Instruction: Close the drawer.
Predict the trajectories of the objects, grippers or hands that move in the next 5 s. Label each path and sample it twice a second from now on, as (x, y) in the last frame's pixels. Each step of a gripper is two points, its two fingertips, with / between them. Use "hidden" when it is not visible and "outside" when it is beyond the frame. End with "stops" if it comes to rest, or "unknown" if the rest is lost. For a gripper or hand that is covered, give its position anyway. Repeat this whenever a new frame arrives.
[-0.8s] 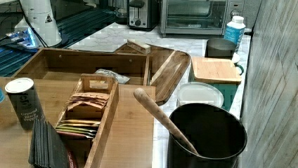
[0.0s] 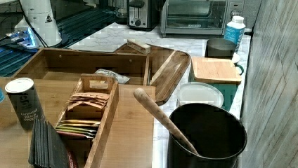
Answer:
wooden drawer: (88, 71) (88, 71) (88, 71) (88, 71) (88, 71) (87, 72) (85, 75) (82, 79) hidden hidden hidden
white printed packet: (111, 77) (111, 77) (111, 77) (111, 77) (111, 77) (111, 78) (108, 82) (106, 87) hidden hidden hidden
black robot gripper: outside outside (152, 40)/(151, 38) (141, 44)/(141, 42) (122, 51)/(122, 49) (106, 57)/(107, 55) (103, 61)/(104, 59) (99, 66)/(101, 63) (95, 77)/(96, 74) (91, 87)/(92, 83) (92, 85)/(93, 82)

